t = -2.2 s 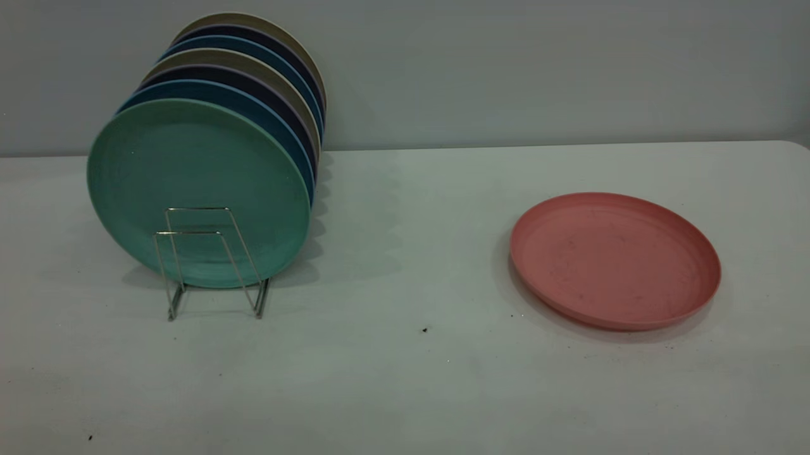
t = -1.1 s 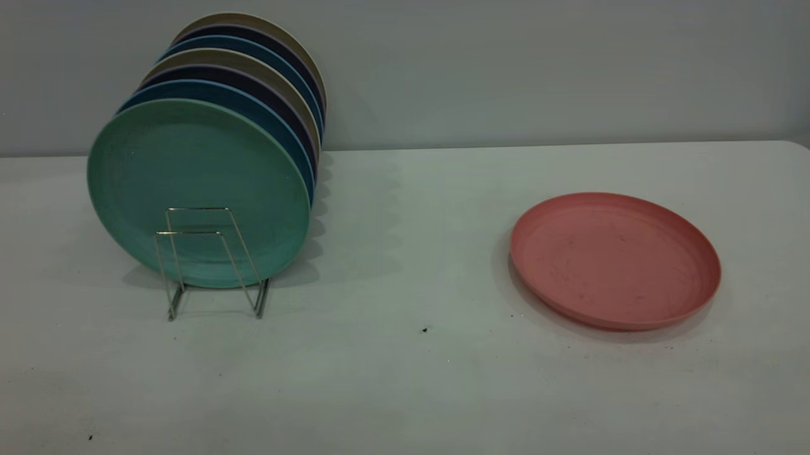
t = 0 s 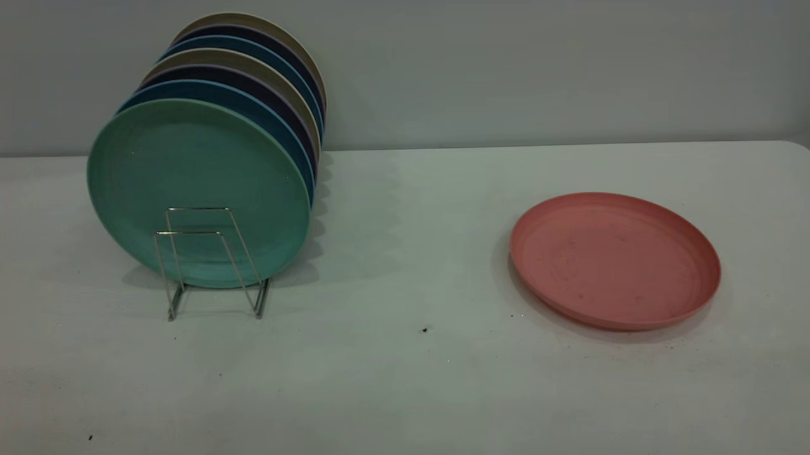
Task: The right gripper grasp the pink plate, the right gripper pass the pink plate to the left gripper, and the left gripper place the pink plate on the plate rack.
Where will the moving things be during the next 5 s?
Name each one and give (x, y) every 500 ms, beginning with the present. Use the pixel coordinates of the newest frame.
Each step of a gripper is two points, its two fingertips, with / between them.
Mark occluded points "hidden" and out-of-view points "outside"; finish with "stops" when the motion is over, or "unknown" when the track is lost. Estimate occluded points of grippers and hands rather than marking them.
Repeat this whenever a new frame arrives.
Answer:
pink plate: (615, 260) (615, 260) (615, 260) (615, 260) (615, 260) (615, 260) (615, 260) (606, 263) (586, 259) (563, 245) (494, 263)
robot's left gripper: outside outside outside outside outside/(20, 96) outside/(20, 106) outside/(18, 117) outside/(17, 119) outside/(18, 118) (65, 171)/(89, 128) (180, 186)/(201, 146)
robot's right gripper: outside outside outside (747, 111)/(770, 119) (745, 148)/(764, 167) (724, 242)/(743, 255) (713, 264)/(732, 277) (672, 273)/(689, 285) (672, 280)/(673, 281) (645, 234)/(646, 235) (623, 235)/(624, 236)

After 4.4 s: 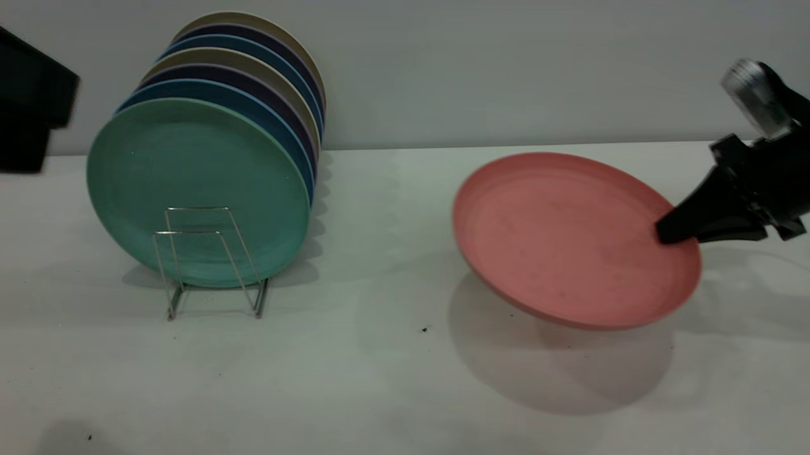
pink plate: (577, 241) (508, 260) (439, 278) (345, 289) (261, 292) (252, 300) (214, 286) (142, 231) (109, 137) (108, 88) (109, 98)
robot's left gripper: (44, 150)/(66, 105) (162, 189)/(184, 148) (209, 236)/(229, 198) (212, 244)/(233, 206) (217, 232)/(224, 220) (216, 236)/(220, 229) (198, 229)/(203, 225) (139, 123)/(143, 126) (136, 43)/(135, 52) outside (142, 6)/(139, 15)
robot's right gripper: (659, 237)/(660, 237) (625, 235)/(626, 236) (561, 250)/(562, 250) (458, 249)/(459, 250) (378, 257)/(379, 258) (380, 235)/(407, 250) (501, 177)/(530, 211) (641, 245)/(676, 265) stops

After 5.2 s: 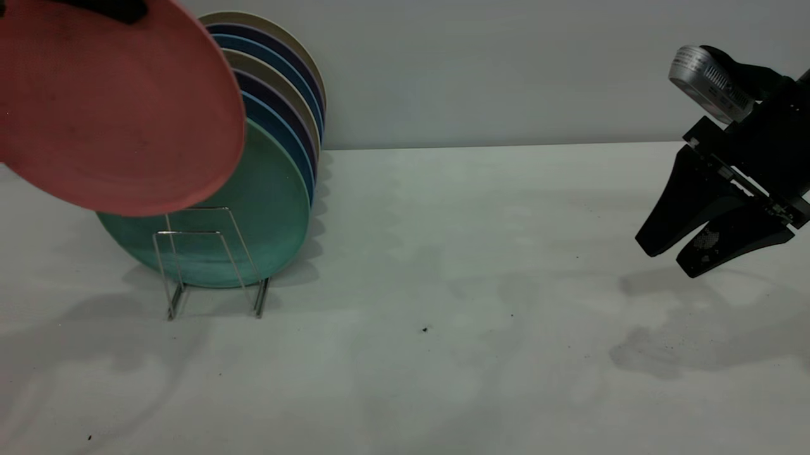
pink plate: (111, 94) (124, 100) (134, 105) (137, 114) (149, 147) (163, 178) (176, 204) (184, 212) stops
robot's left gripper: (153, 1)/(150, 9) (186, 23)/(183, 32) (194, 31)/(192, 40) (195, 36)/(193, 44) (210, 73)/(207, 81) (217, 102)/(214, 109) (222, 91)/(211, 124) (219, 75)/(206, 112) (154, 16)/(154, 45) outside/(0, 76) outside
robot's right gripper: (643, 247)/(679, 267) (643, 246)/(679, 267) (643, 245)/(679, 265) (643, 245)/(678, 265) (643, 245)/(678, 265) (642, 245)/(678, 265) (642, 245)/(678, 265) (642, 245)/(678, 265) (636, 240)/(671, 262) (740, 209)/(784, 214) outside

